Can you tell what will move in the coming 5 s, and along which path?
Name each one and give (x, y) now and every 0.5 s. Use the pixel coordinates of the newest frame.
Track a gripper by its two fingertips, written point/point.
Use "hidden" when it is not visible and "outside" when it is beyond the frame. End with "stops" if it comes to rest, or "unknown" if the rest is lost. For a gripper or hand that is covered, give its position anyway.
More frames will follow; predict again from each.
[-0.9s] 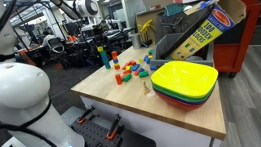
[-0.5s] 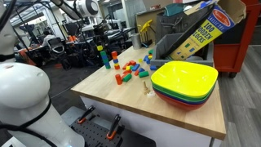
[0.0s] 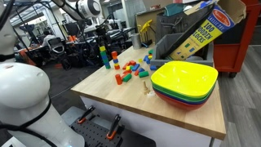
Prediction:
gripper: (109, 49)/(102, 50) (109, 50)/(102, 50) (109, 50)/(102, 51) (109, 50)/(102, 51) (109, 51)/(101, 51) (109, 51)/(101, 51) (108, 50)/(101, 50) (107, 47)/(100, 47) (106, 42)/(99, 41) (111, 40)/(104, 39) (119, 44)/(112, 42)

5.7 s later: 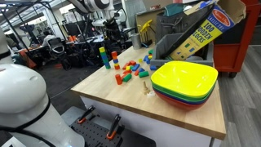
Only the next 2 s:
gripper: (119, 45)/(112, 43) (127, 45)/(121, 43) (134, 46)/(125, 45) (135, 48)/(125, 48) (132, 53)/(122, 52)

